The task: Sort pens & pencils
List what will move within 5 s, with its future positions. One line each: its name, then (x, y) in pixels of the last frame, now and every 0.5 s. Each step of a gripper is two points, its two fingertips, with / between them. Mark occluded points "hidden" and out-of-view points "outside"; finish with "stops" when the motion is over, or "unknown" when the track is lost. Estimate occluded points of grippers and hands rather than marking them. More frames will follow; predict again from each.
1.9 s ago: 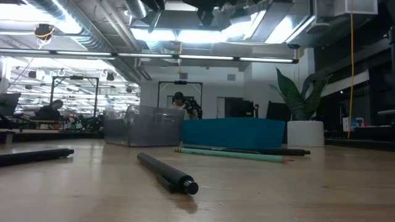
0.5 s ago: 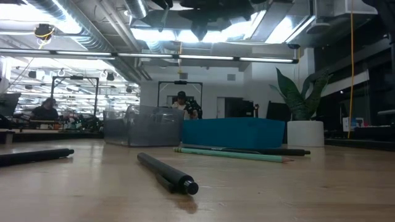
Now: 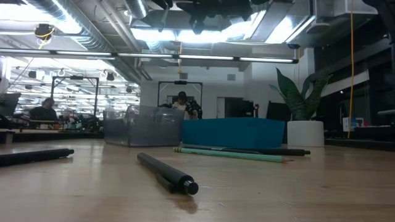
mint green pencil: (165, 14) (165, 14) (167, 13) (172, 12) (172, 12) (170, 19) (171, 19) stops
robot's left gripper: (168, 9)/(171, 8) (168, 9)/(171, 7) (169, 8)/(172, 6) (173, 8)/(177, 6) (173, 8)/(177, 6) (172, 15)/(175, 13) (171, 20)/(174, 18) stops
robot's right gripper: outside/(178, 4) outside/(178, 5) outside/(178, 5) outside/(177, 4) (180, 3)/(178, 10) (184, 9)/(183, 15) (186, 6)/(184, 12) (184, 1)/(182, 8) (183, 0)/(181, 7) (182, 3)/(180, 9) outside/(181, 5)

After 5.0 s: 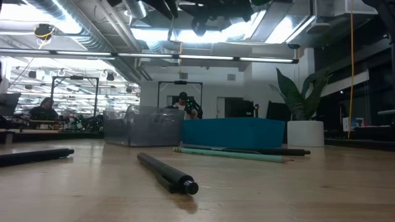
mint green pencil: (173, 20) (173, 20) (173, 20) (173, 20) (173, 20) (174, 20) (176, 21) (177, 22) (177, 23) (181, 41) (203, 58)
robot's left gripper: (173, 20)/(177, 19) (173, 20)/(177, 19) (174, 20)/(177, 19) (174, 20)/(178, 18) (174, 21)/(178, 19) (174, 21)/(178, 20) (175, 21)/(178, 20) (175, 21)/(178, 20) (175, 22)/(178, 20) (167, 25)/(170, 24) (147, 31)/(150, 31)
robot's right gripper: outside/(181, 5) outside/(180, 3) outside/(180, 4) outside/(178, 4) outside/(177, 5) (178, 1)/(177, 7) (178, 3)/(177, 7) (177, 6)/(177, 6) (178, 7)/(178, 7) (180, 16)/(180, 16) (197, 41)/(197, 41)

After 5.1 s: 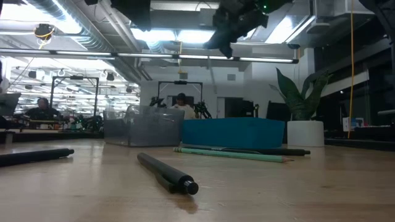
mint green pencil: (208, 61) (231, 85) (232, 110) (231, 115) hidden hidden hidden hidden hidden hidden hidden
robot's left gripper: (145, 32)/(148, 32) (143, 36)/(146, 36) (142, 38)/(145, 38) (142, 39)/(145, 39) (142, 39)/(145, 39) (136, 46)/(139, 47) (117, 47)/(120, 47) (143, 75)/(144, 76) (202, 93)/(201, 94) (203, 124)/(201, 125) (209, 123)/(208, 123)
robot's right gripper: (203, 46)/(203, 46) (221, 60)/(221, 60) (215, 97)/(215, 97) (215, 102)/(215, 103) (216, 103)/(216, 103) (211, 75)/(211, 79) (217, 24)/(215, 29) outside outside outside outside

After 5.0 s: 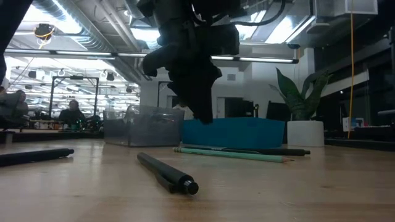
robot's left gripper: (209, 123)/(208, 123) (206, 134)/(204, 135) (206, 134)/(205, 135) (206, 134)/(205, 134) (203, 148)/(202, 148) (202, 140)/(201, 140) (204, 139)/(203, 139) (199, 140)/(198, 140) (198, 141)/(196, 141) (198, 141)/(196, 141) (201, 140)/(199, 140)

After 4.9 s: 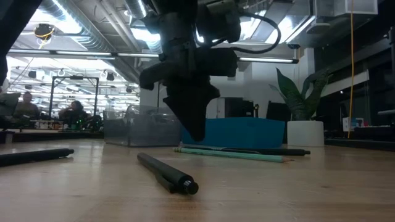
mint green pencil: (233, 155) (233, 155) (231, 154) (228, 154) (228, 154) (228, 153) (223, 151) (227, 145) (234, 138) (238, 129) (238, 130)
robot's left gripper: (201, 140)/(199, 140) (201, 140)/(200, 140) (204, 154)/(202, 154) (202, 156)/(200, 157) (202, 157)/(200, 157) (201, 155)/(200, 155) (197, 149)/(196, 149) (206, 137)/(204, 137) (214, 124)/(213, 124) stops

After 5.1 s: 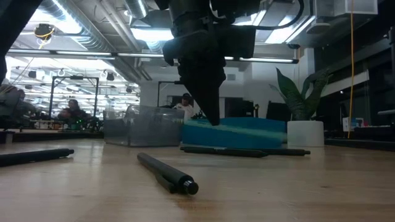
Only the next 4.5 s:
mint green pencil: (238, 130) (243, 146) (242, 147) (238, 148) (233, 148) (227, 149) stops
robot's left gripper: (216, 123)/(216, 123) (216, 123)/(216, 123) (215, 125)/(215, 125) (217, 126)/(217, 127) (212, 135)/(211, 135) (214, 135)/(212, 135) (212, 140)/(210, 140) (212, 143)/(210, 143) (213, 143)/(211, 143) (209, 151)/(208, 151)

